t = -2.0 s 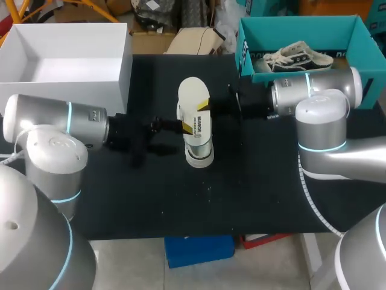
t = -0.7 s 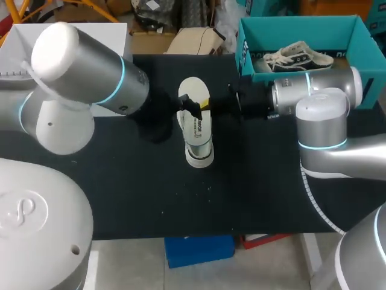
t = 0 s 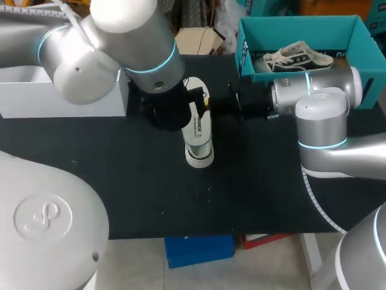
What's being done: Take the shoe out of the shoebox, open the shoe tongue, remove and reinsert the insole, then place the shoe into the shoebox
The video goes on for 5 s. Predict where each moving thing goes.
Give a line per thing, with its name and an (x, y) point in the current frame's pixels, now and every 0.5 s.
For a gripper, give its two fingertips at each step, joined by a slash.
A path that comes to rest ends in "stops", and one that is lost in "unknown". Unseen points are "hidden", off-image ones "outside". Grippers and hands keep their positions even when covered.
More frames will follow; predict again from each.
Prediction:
robot's left gripper: (200, 116)/(168, 125) (203, 109)/(170, 116) (211, 108)/(178, 115) (204, 102)/(172, 111) (201, 92)/(170, 102) (194, 82)/(164, 91) (191, 70)/(162, 78) (195, 63)/(167, 70) (200, 68)/(172, 75) (210, 86)/(179, 94) (213, 104)/(181, 112)

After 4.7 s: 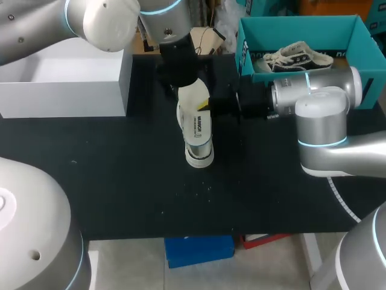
robot's left gripper: (212, 92)/(181, 100) (214, 109)/(182, 117) (208, 98)/(179, 111) (197, 98)/(177, 114) (189, 101)/(177, 121) (183, 106)/(177, 126) (180, 107)/(178, 128) (181, 106)/(180, 123) (187, 107)/(186, 115) (191, 106)/(191, 112) (193, 108)/(193, 109)

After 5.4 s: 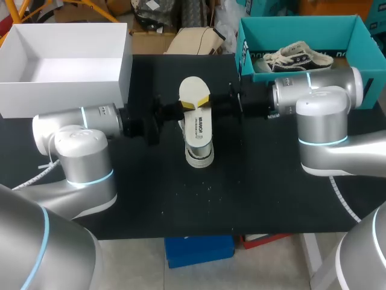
white insole: (196, 112) (195, 119) (193, 127) (194, 132) (194, 138) (194, 140) (195, 142) (197, 142) (197, 142) (198, 147) (197, 153)
robot's left gripper: (194, 108)/(194, 109) (191, 114)/(191, 116) (189, 121)/(188, 122) (191, 129)/(190, 131) (191, 133)/(191, 134) (191, 135)/(191, 136) (193, 137)/(192, 138) (195, 136)/(194, 137) (195, 136)/(194, 137) (197, 142)/(197, 143) (197, 149)/(196, 150)
robot's right gripper: (197, 107)/(198, 111) (210, 99)/(217, 120) (221, 98)/(230, 120) (230, 99)/(239, 122) (251, 105)/(261, 128) (264, 107)/(277, 126) (266, 111)/(282, 123) (266, 120)/(284, 121) (269, 132)/(291, 119) (268, 133)/(291, 118) (265, 132)/(290, 118)

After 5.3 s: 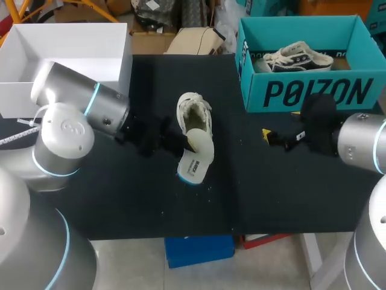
white insole: (196, 156) (193, 154) (194, 149) (196, 140) (197, 135) (197, 139) (198, 140) (199, 140) (199, 139) (198, 135) (197, 131)
robot's left gripper: (196, 151)/(195, 152) (193, 149)/(191, 150) (193, 145)/(192, 146) (195, 135)/(194, 136) (197, 133)/(196, 134) (202, 128)/(192, 137) (210, 124)/(191, 144) (209, 140)/(199, 150) (207, 144)/(199, 152) (201, 146)/(199, 148) (198, 140)/(196, 142)

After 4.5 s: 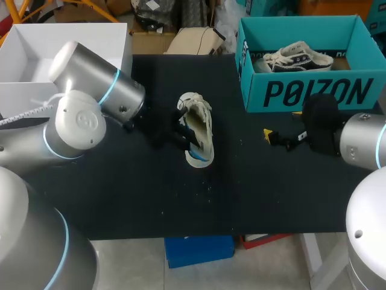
white insole: (198, 135) (197, 131) stops
robot's left gripper: (201, 146)/(199, 148) (198, 140)/(196, 142) (197, 134)/(194, 137) (200, 135)/(195, 143) (195, 142)/(193, 144) (199, 138)/(197, 140) (199, 125)/(189, 137) (189, 137)/(189, 137) (195, 140)/(195, 140) (199, 145)/(199, 145) (198, 137)/(198, 137)

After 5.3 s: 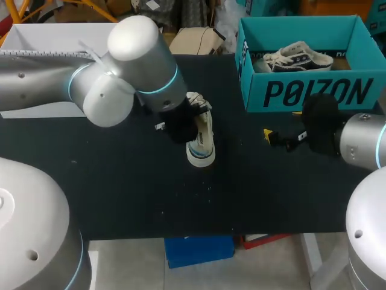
robot's left gripper: (195, 139)/(195, 139) (194, 144)/(194, 144) (194, 147)/(194, 147) (198, 146)/(198, 146) (201, 150)/(201, 150) (206, 134)/(206, 134) (190, 107)/(190, 107) (181, 97)/(181, 97) (186, 93)/(186, 93) (201, 116)/(201, 116) (191, 110)/(184, 116)

